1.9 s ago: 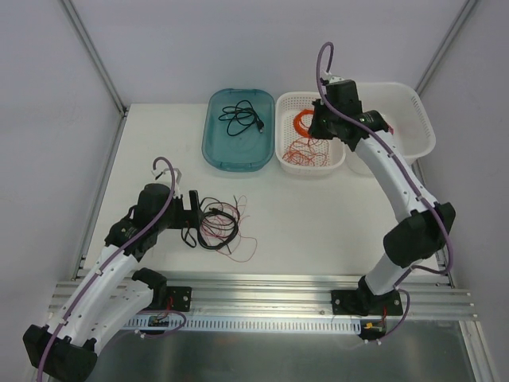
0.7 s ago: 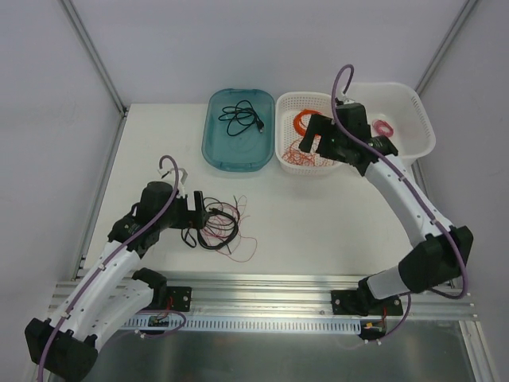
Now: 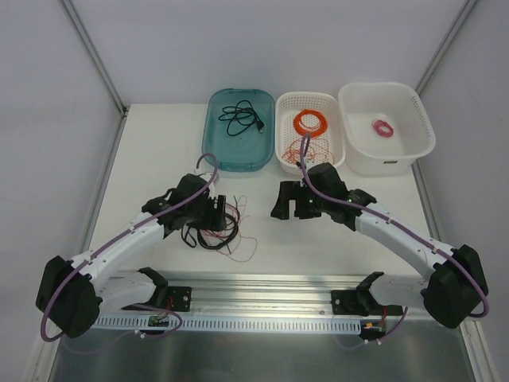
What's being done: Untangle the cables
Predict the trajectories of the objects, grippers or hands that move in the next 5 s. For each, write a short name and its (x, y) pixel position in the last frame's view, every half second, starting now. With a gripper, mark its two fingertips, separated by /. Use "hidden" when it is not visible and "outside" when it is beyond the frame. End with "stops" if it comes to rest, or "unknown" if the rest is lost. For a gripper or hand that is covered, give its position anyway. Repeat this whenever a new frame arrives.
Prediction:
long thin pink wire: (225, 220) (225, 220) (225, 220) (225, 220) (225, 220) (225, 220) (221, 207) (231, 186) (247, 196) (255, 200) (260, 202)
robot's left gripper: (208, 222)/(225, 225) (217, 227)/(224, 228) (228, 209)/(229, 209) (219, 201)/(226, 203) (212, 222)/(218, 224) (214, 222)/(215, 222) (224, 165)/(225, 165) (226, 110)/(227, 110) (264, 161)/(264, 162) (284, 167)/(284, 167) (292, 166)/(292, 166)
robot's right gripper: (272, 214)/(294, 212) (267, 218)/(289, 216) (269, 217)/(290, 214) (270, 216)/(291, 213) (272, 219)/(293, 215) (272, 219)/(293, 215) (273, 217)/(294, 214) (276, 215)/(297, 208) (280, 213)/(299, 202) (274, 208)/(291, 198) (270, 196)/(281, 191)

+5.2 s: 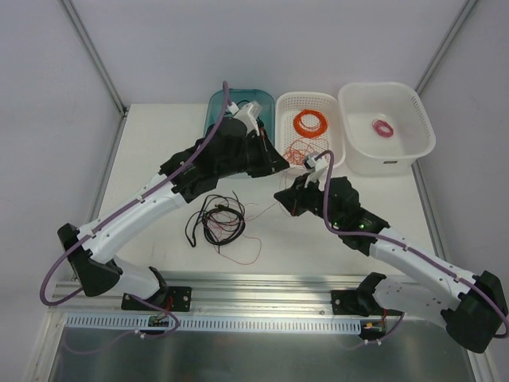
thick black cable: (217, 221) (217, 221) (219, 222) (220, 221) (209, 220) (189, 216) (173, 214) stops
long thin pink wire: (260, 202) (289, 209) (315, 182) (333, 165) (368, 173) (387, 183) (425, 209) (392, 222) (327, 234) (326, 250) (325, 251)
medium thin pink wire: (235, 239) (235, 239) (240, 242) (242, 245) (233, 243) (212, 235) (199, 230) stops
short thin pink wire: (221, 224) (221, 224) (225, 225) (226, 225) (217, 224) (197, 219) (181, 217) stops
robot's left gripper: (288, 164)/(289, 164) (234, 182)/(261, 178) (205, 210)/(232, 205) (202, 225)/(229, 220) (181, 224)/(203, 216) (163, 224)/(183, 212) (148, 226)/(167, 211) (164, 215)/(187, 203) (172, 205)/(199, 198) (176, 207)/(202, 205) (178, 207)/(203, 205)
robot's right gripper: (275, 194)/(275, 194) (309, 171)/(309, 171) (356, 112)/(356, 112) (398, 83)/(398, 83) (464, 88)/(464, 88) (497, 106)/(497, 106) outside (384, 142)/(384, 142) (333, 204)/(333, 204) (325, 229)/(338, 232) (325, 229)/(348, 236)

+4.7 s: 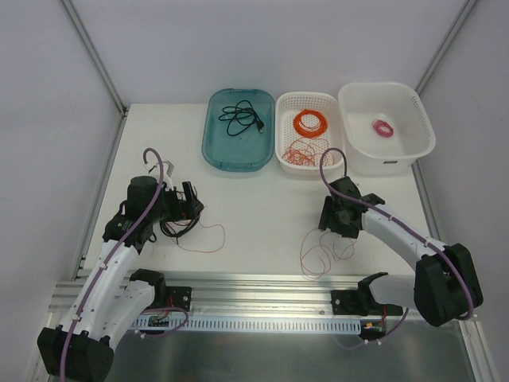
long thin pink wire: (325, 251) (325, 251) (325, 251) (326, 251) (328, 244) (342, 184) (368, 135) (387, 98) (380, 125) (375, 141) (375, 144)
robot's right gripper: (323, 229)/(342, 234) (325, 227)/(347, 237) (322, 222)/(343, 237) (331, 227)/(339, 233) (335, 226)/(335, 226) (350, 165)/(350, 165) (392, 83)/(392, 83) (402, 65)/(402, 65) (390, 108)/(390, 108) (377, 136)/(387, 144) (372, 133)/(396, 149)

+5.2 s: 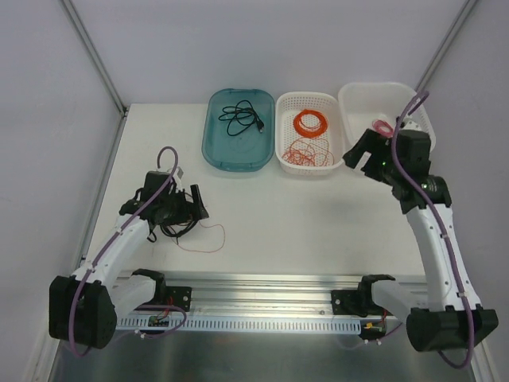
thick black cable: (172, 215) (179, 219) (217, 227) (217, 227) (217, 226) (216, 226) (216, 226) (214, 225) (214, 225) (220, 226) (219, 226)
medium thin pink wire: (196, 230) (200, 233) (236, 237) (238, 237) (239, 237) (239, 237) (241, 236) (257, 230) (291, 212) (319, 187) (348, 147)
short thin pink wire: (179, 217) (185, 222) (224, 230) (225, 230) (225, 230) (225, 230) (225, 230) (224, 229) (225, 229) (235, 231) (234, 232)
robot's left gripper: (183, 219)/(207, 214) (199, 230)/(212, 225) (252, 223)/(260, 221) (229, 219)/(255, 215) (192, 230)/(218, 222) (190, 232)/(217, 223) (189, 232)/(216, 223) (185, 232)/(211, 223) (180, 234)/(205, 223) (178, 234)/(203, 223) (175, 233)/(200, 220)
robot's right gripper: (345, 156)/(371, 168) (295, 217)/(320, 219) (292, 219)/(316, 221) (278, 234)/(297, 231) (261, 237)/(268, 235) (267, 241)/(272, 239) (270, 239)/(270, 239) (300, 232)/(300, 232) (358, 208)/(358, 208) (376, 167)/(376, 167) (396, 114)/(396, 114)

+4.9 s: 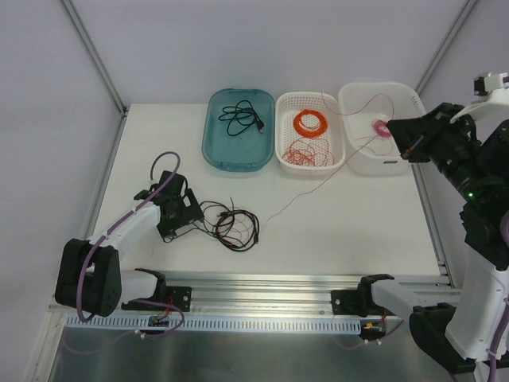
medium thin pink wire: (344, 147) (357, 160) (313, 225) (306, 232) (306, 231) (305, 227) (334, 179) (370, 122) (390, 128) (380, 141) (377, 145)
robot's left gripper: (176, 233)/(201, 220) (170, 229)/(194, 215) (166, 212)/(193, 204) (167, 209)/(194, 205) (167, 209)/(194, 205) (167, 209)/(194, 205) (167, 209)/(194, 206) (167, 209)/(194, 206) (169, 210)/(195, 207) (170, 210)/(197, 207) (181, 215)/(205, 212)
robot's right gripper: (391, 121)/(391, 121) (377, 133)/(377, 133) (338, 222)/(338, 222) (330, 234)/(336, 235) (328, 227)/(337, 228) (330, 228)/(330, 228) (343, 179)/(343, 179) (412, 114)/(412, 114) (413, 124)/(413, 124) (389, 129)/(412, 141) (323, 173)/(345, 177)

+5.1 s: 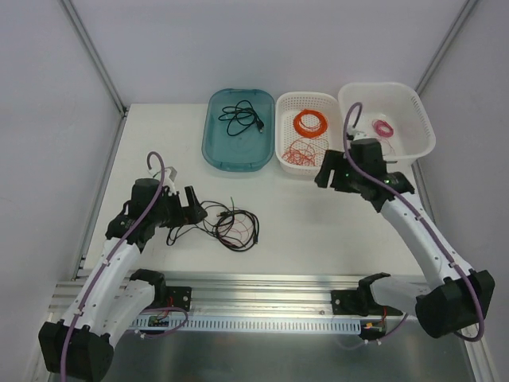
short thin pink wire: (234, 232) (234, 232) (234, 232) (234, 232) (236, 219) (240, 198) (226, 174) (255, 173) (245, 166) (241, 172) (258, 184)
robot's left gripper: (183, 216)/(207, 213) (215, 228)/(238, 234) (236, 234)/(245, 238) (239, 234)/(245, 237) (239, 233)/(240, 233) (246, 163)/(247, 164) (239, 133)/(239, 134) (252, 137)/(253, 137) (248, 135)/(249, 135) (232, 137)/(233, 137) (237, 141)/(238, 141)
robot's right gripper: (317, 179)/(338, 182) (287, 213)/(307, 212) (298, 212)/(318, 210) (302, 214)/(323, 213) (303, 213)/(324, 212) (305, 212)/(325, 211) (302, 208)/(321, 205) (279, 205)/(294, 197) (246, 213)/(260, 205) (248, 207)/(248, 207) (270, 171)/(270, 171)

